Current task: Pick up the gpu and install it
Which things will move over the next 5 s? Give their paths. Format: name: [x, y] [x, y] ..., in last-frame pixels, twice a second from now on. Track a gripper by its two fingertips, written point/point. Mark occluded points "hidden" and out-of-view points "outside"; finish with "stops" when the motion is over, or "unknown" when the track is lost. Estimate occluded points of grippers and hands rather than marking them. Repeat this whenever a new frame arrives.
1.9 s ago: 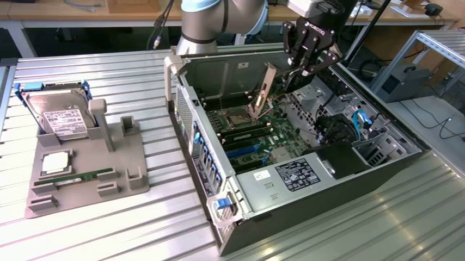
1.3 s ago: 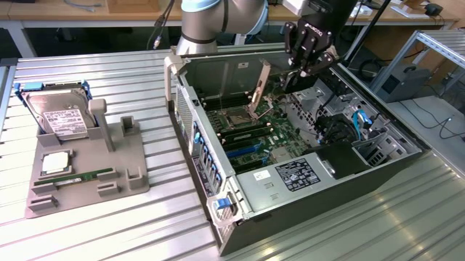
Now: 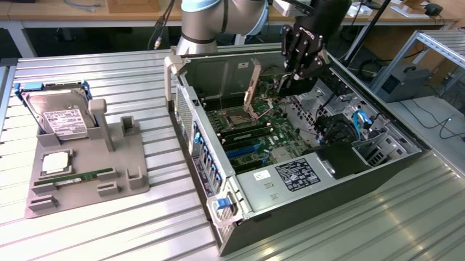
graphics card with metal bracket: [277, 88] [276, 92] [276, 94] [276, 95] [276, 96] [275, 96] [275, 98] [275, 99] [274, 100] stops
gripper: [286, 79]/[290, 84] [285, 85]/[289, 90] [285, 86]/[289, 91] [285, 86]/[289, 92] [284, 87]/[289, 93] [284, 89]/[288, 94] [284, 90]/[288, 96] [284, 91]/[288, 96] stops

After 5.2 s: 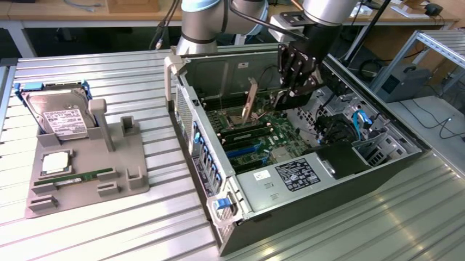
graphics card with metal bracket: [274, 103] [273, 104] [273, 106] [273, 107] [272, 109] [272, 110] [272, 112] [272, 113] stops
gripper: [282, 95]/[286, 100] [282, 96]/[286, 101] [282, 97]/[286, 102] [281, 98]/[285, 104] [280, 100]/[284, 105] [280, 102]/[284, 107] [280, 103]/[284, 109] [280, 104]/[284, 110] [279, 106]/[283, 111] stops

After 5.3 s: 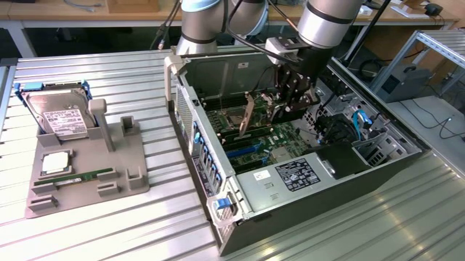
graphics card with metal bracket: [271, 117] [271, 117] [271, 118] [271, 120] [270, 121] [270, 122] [270, 124] [270, 125] stops
gripper: [279, 109]/[283, 114] [279, 110]/[282, 115] [279, 111]/[282, 116] [278, 112]/[282, 117] [278, 113]/[282, 118] [278, 114]/[282, 120] [278, 115]/[281, 121] [277, 116]/[281, 122] stops

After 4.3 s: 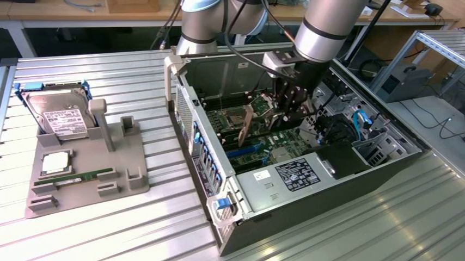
graphics card with metal bracket: [270, 126] [270, 127] [270, 128] [270, 129] [269, 130] [269, 131] [269, 132] [269, 133] stops
gripper: [277, 118]/[281, 124] [277, 119]/[281, 124] [277, 120]/[280, 125] [276, 121]/[280, 126] [276, 122]/[280, 127] [276, 123]/[280, 128] [276, 124]/[279, 129] [275, 124]/[279, 130] stops

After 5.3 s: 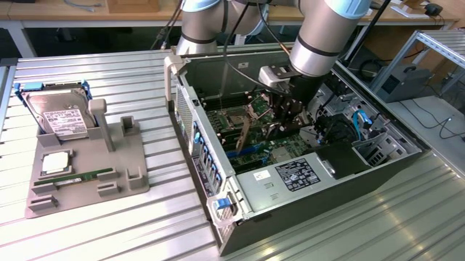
graphics card with metal bracket: [267, 136] [263, 138] [259, 139] [256, 141] [251, 141] [248, 142] [245, 142] [242, 142] [239, 142] stops
gripper: [274, 128]/[277, 133] [270, 129]/[273, 134] [268, 130]/[272, 136] [264, 134]/[267, 139] [258, 135]/[262, 141] [253, 136]/[257, 142] [250, 134]/[253, 140] [247, 135]/[250, 141] [245, 136]/[248, 142] stops

